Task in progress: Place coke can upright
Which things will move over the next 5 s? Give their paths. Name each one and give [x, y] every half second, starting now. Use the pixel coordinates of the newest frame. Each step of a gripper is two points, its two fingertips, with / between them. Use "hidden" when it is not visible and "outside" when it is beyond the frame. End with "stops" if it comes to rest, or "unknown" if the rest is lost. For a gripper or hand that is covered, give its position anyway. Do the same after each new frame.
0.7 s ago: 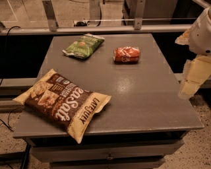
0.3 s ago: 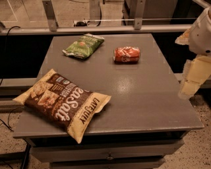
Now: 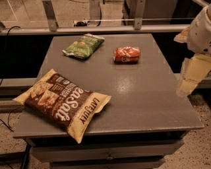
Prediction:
red coke can: [127, 55] [127, 55] [127, 55] [127, 55] [127, 55] [127, 53] [127, 50] [127, 45] [129, 43] [132, 43] [135, 46]
robot gripper: [181, 94]/[175, 39] [155, 78]/[153, 33] [137, 69]/[137, 32] [123, 65]/[124, 35] [119, 65]/[120, 40] [118, 62]/[119, 46] [117, 58]/[118, 45] [118, 51]/[118, 39] [120, 46]/[121, 35] [124, 43]/[125, 34] [129, 44]/[130, 36]

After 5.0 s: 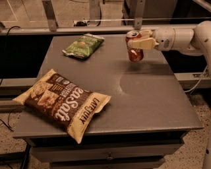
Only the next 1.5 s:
red coke can: [135, 46] [136, 49] [137, 52] [143, 55]
robot gripper: [129, 44]/[130, 36] [131, 47]/[132, 39] [134, 50]/[134, 42] [141, 58]/[141, 43]

